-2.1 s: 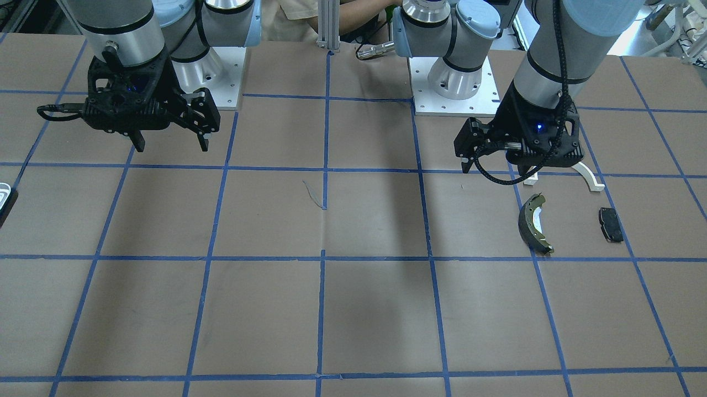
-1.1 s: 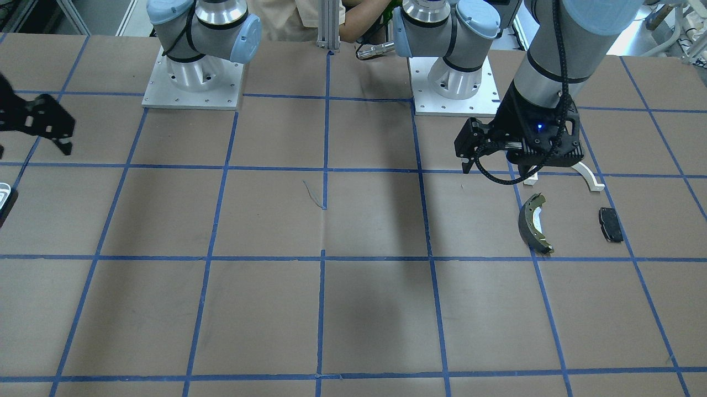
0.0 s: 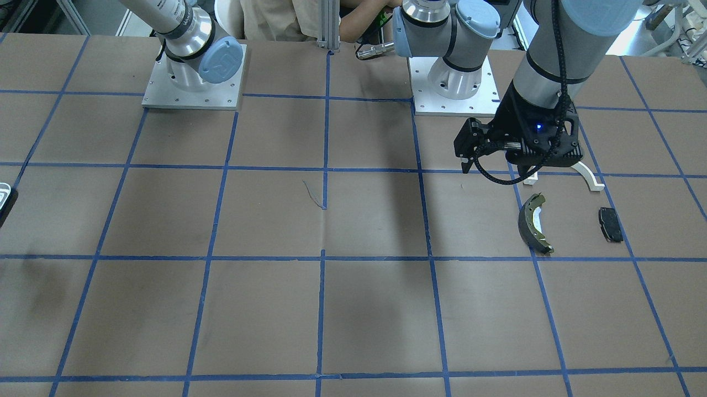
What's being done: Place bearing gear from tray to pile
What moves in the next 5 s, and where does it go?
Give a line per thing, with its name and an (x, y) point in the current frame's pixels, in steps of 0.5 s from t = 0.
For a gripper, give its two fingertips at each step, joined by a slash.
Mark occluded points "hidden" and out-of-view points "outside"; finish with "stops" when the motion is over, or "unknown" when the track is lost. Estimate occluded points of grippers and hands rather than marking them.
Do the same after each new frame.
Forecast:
robot's left gripper: (517, 174)/(466, 171) (517, 173)/(466, 171) (517, 173)/(466, 171) (516, 173)/(466, 171) (516, 173)/(466, 171) (517, 173)/(466, 171) (517, 173)/(466, 171) (517, 173)/(466, 171) (514, 179)/(463, 176) (509, 189)/(460, 186) (444, 217)/(397, 213)
robot's right gripper: outside outside outside outside outside outside (170, 274)/(157, 276) (308, 242)/(298, 242) (339, 227)/(329, 227) (283, 252)/(245, 254) (121, 258)/(68, 271)

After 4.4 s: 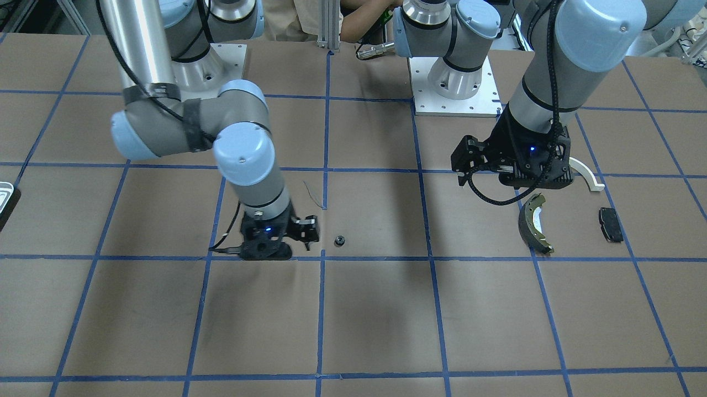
robot's left gripper: (511, 186)/(462, 183) (459, 210)/(411, 207) (390, 236)/(347, 232) (360, 252)/(320, 247) (355, 247)/(318, 243) (352, 246)/(325, 242) (346, 246)/(337, 245) (388, 259)/(378, 258) (522, 262)/(510, 260) (608, 243)/(597, 242) (611, 236)/(602, 235)
robot's right gripper: (306, 247)/(273, 247) (150, 261)/(97, 272) (20, 229)/outside outside outside outside outside outside stops

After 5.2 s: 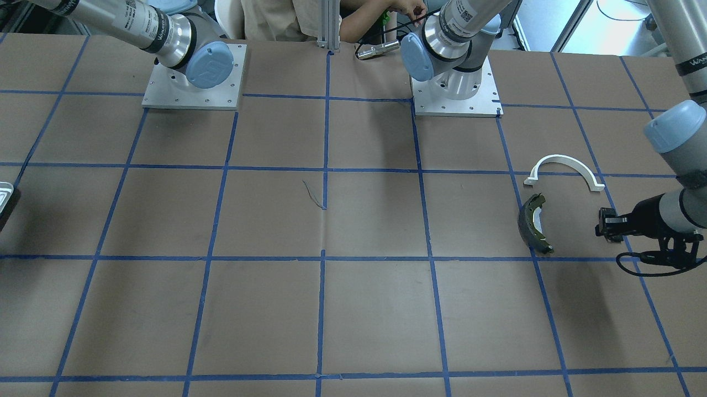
robot's left gripper: (605, 233)/(596, 233) (576, 229)/(568, 228) (571, 228)/(563, 227) (570, 229)/(563, 228) (575, 228)/(559, 226) (600, 226)/(566, 222) (622, 221)/(584, 220) (622, 218)/(580, 221) (614, 218)/(571, 221) (611, 218)/(567, 221) (599, 221)/(554, 223)
robot's right gripper: outside outside outside outside outside outside (39, 280)/(27, 287) (149, 281)/(137, 285) (276, 251)/(265, 252) (354, 224)/(344, 224) (359, 232)/(336, 230)

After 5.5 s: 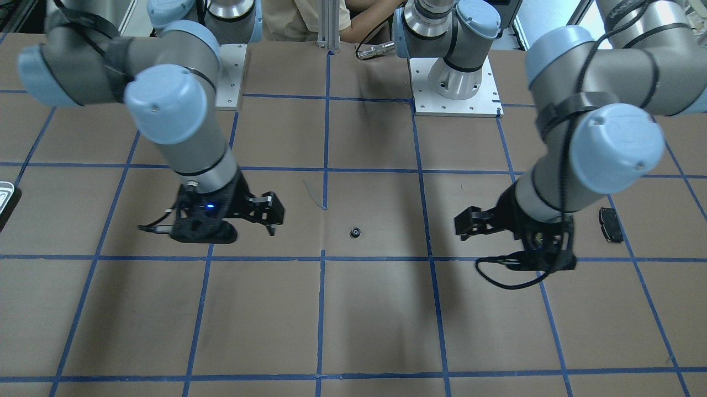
robot's left gripper: (517, 234)/(469, 234) (413, 241)/(368, 241) (379, 238)/(340, 236) (374, 234)/(339, 232) (369, 235)/(345, 234) (364, 235)/(349, 235) (372, 243)/(362, 242) (469, 256)/(458, 255) (578, 249)/(567, 248) (609, 240)/(599, 239) (588, 234)/(579, 233)
robot's right gripper: (276, 231)/(229, 230) (185, 162)/(130, 162) (192, 140)/(135, 137) (205, 143)/(151, 138) (203, 143)/(147, 142) stops

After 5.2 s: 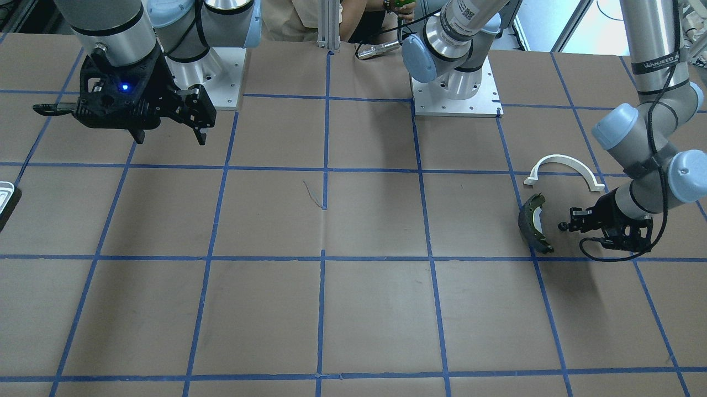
robot's left gripper: (580, 230)/(571, 229) (577, 226)/(568, 225) (579, 224)/(570, 223) (583, 222)/(565, 220) (595, 222)/(566, 220) (610, 219)/(569, 220) (583, 214)/(537, 215) (533, 203)/(483, 202) (507, 177)/(454, 173) (501, 162)/(450, 156) (503, 159)/(452, 154)

